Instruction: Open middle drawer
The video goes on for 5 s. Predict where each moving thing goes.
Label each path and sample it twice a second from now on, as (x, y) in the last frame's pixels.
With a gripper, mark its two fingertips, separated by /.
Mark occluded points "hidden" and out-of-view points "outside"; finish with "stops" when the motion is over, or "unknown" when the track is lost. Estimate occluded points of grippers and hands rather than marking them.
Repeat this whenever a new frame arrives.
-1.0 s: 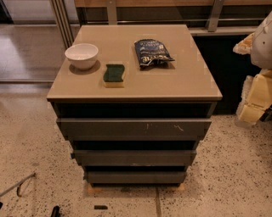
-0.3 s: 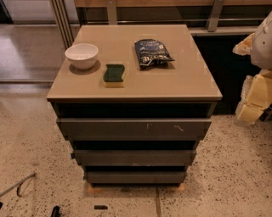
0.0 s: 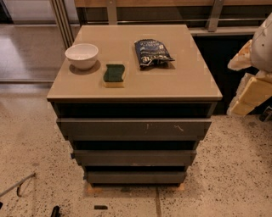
robot gripper: (229, 67)/(230, 114) (213, 105)/(213, 123) (198, 136)/(198, 140) (189, 147)/(189, 151) (180, 158)/(180, 162) (173, 167)/(173, 170) (170, 171)/(170, 174) (169, 170)/(168, 177) (168, 160)/(163, 188) (167, 152)/(160, 190) (157, 146)/(152, 186)

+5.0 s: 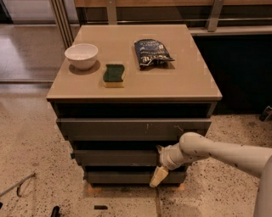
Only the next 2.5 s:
gray middle drawer: (134, 157) (134, 157) (134, 158) (134, 161) (134, 165) (134, 167)
robot gripper: (157, 146)/(152, 186) (157, 146)/(151, 186) (157, 147)/(152, 188) (158, 153)/(154, 194) (159, 164)/(159, 206) (161, 173)/(162, 214)

